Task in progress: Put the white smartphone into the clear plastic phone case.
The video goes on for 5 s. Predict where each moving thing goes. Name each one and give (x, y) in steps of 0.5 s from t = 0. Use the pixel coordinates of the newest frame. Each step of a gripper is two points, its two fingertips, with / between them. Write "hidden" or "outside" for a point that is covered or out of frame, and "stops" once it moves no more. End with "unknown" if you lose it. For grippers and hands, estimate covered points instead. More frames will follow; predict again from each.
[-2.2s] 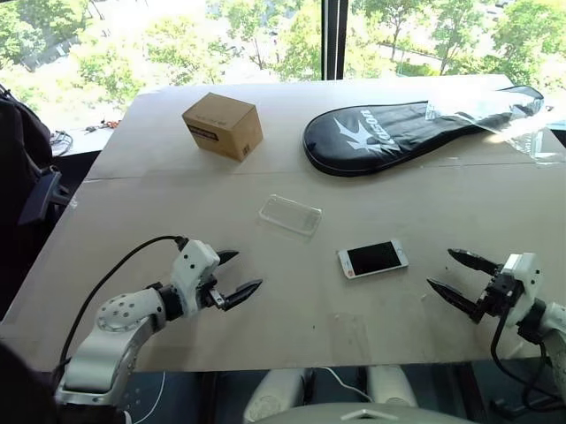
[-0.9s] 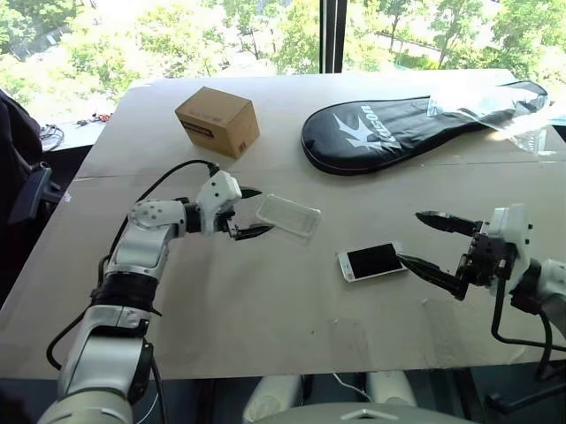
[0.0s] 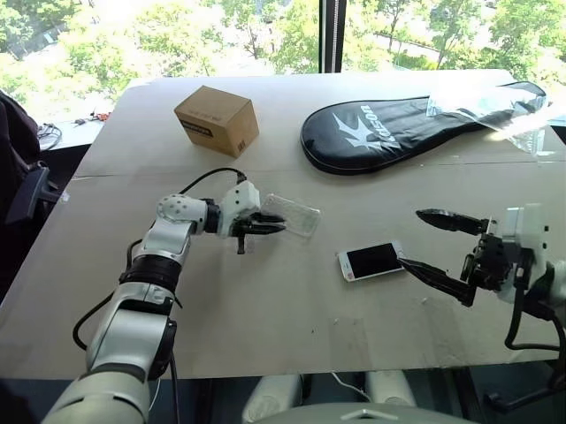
clear plastic phone case: (288, 216) (289, 216) (312, 211) (342, 214) (372, 220) (365, 218) (369, 219) (367, 219) stops
left gripper: (286, 220)/(286, 227) (286, 218)/(287, 231) (312, 219)/(313, 225) (345, 214)/(346, 233) (378, 208)/(380, 245) (325, 194)/(331, 235) (307, 218)/(309, 265) (312, 228)/(308, 278) (316, 229)/(311, 279) (319, 217)/(318, 260) (320, 207)/(320, 233)
right gripper: (416, 212)/(397, 258) (414, 212)/(395, 257) (418, 213)/(397, 255) (432, 222)/(411, 261) (447, 232)/(427, 269) (394, 238)/(388, 275) (385, 244)/(387, 282) (384, 248)/(384, 288) (383, 250)/(379, 292) (382, 252)/(378, 288) (380, 240)/(376, 271)

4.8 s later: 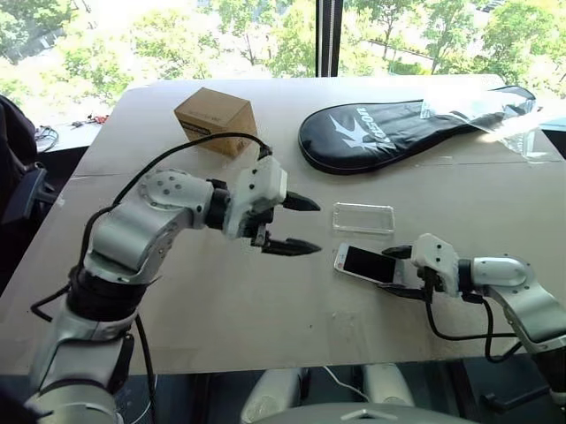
clear plastic phone case: (363, 219) (364, 218) (365, 217) (366, 218) (364, 218) (363, 215) (358, 216) (358, 216) (356, 215) stops
white smartphone: (369, 264) (367, 261) (367, 261) (368, 259) (372, 234) (391, 202) (388, 200) (388, 198) (386, 191) (384, 184) (383, 183)
left gripper: (321, 209)/(322, 249) (318, 204)/(318, 208) (315, 226)/(315, 231) (319, 225)/(319, 229) (329, 210)/(330, 214) (346, 188)/(347, 193) (355, 203)/(356, 208) (347, 203)/(348, 207) stops
right gripper: (381, 253)/(377, 285) (378, 220)/(376, 249) (379, 244)/(372, 283) (378, 245)/(373, 279) (381, 222)/(376, 253) (396, 194)/(397, 221) (392, 196)/(394, 223) (414, 191)/(403, 216) (408, 187)/(402, 204) (402, 184)/(400, 192) (401, 182)/(399, 190)

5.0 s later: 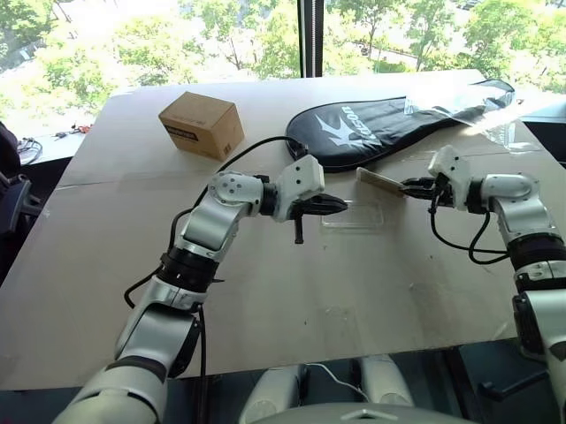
white smartphone: (383, 183) (378, 184) (365, 193) (365, 203) (365, 206) (366, 208) (367, 210) (366, 209) (367, 209) (365, 209) (354, 209)
left gripper: (347, 204)/(348, 208) (341, 198)/(342, 201) (342, 172)/(343, 177) (344, 193)/(345, 197) (345, 206)/(346, 210) (344, 208)/(345, 212) (344, 211)/(345, 215) (342, 212)/(343, 216) (316, 174)/(317, 178) (315, 209)/(316, 213) (321, 213)/(322, 216)
right gripper: (401, 182)/(399, 190) (394, 185)/(394, 193) (385, 193)/(385, 201) (382, 204)/(383, 211) (384, 205)/(386, 211) (395, 197)/(394, 202) (405, 188)/(402, 193) (407, 197)/(406, 199) (403, 201)/(402, 203) (396, 203)/(395, 206) (385, 205)/(384, 208)

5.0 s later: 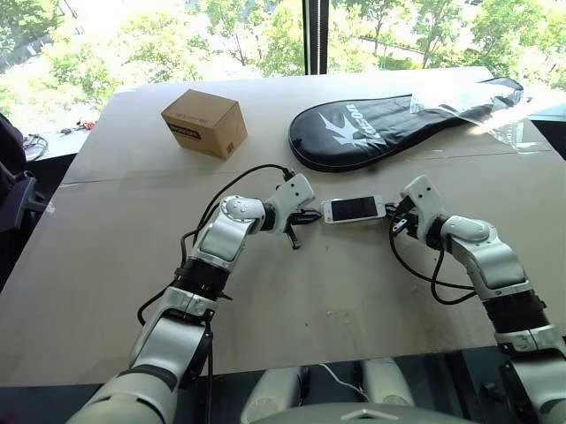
left gripper: (321, 213)/(322, 216) (318, 186)/(319, 190) (348, 213)/(349, 216) (345, 214)/(346, 217) (342, 214)/(343, 218) stops
right gripper: (385, 205)/(384, 208) (410, 185)/(409, 189) (385, 202)/(383, 206) (382, 204)/(380, 208) (379, 206)/(378, 210) (376, 203)/(375, 206) (374, 174)/(372, 178) (367, 185)/(365, 188) (370, 189)/(369, 193) (376, 190)/(375, 194) (378, 199)/(377, 202)

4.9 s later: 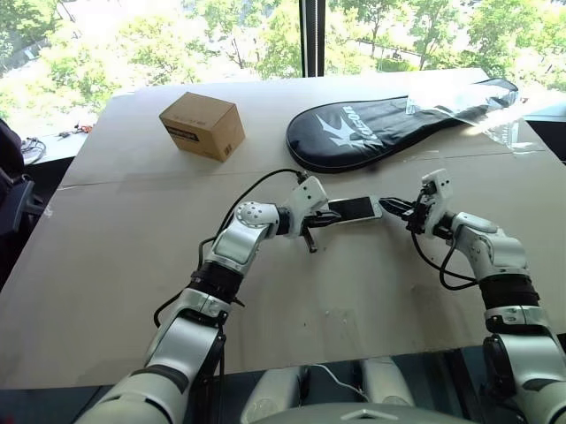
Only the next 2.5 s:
clear plastic phone case: (349, 210) (341, 212) (339, 213) (339, 214) (334, 218) (331, 221)
white smartphone: (351, 209) (343, 210) (339, 212) (339, 212) (334, 217) (331, 220)
right gripper: (379, 198)/(378, 201) (372, 201)/(371, 205) (368, 195)/(367, 199) (364, 202)/(363, 205) (358, 210)/(357, 214) (353, 217)/(351, 221)

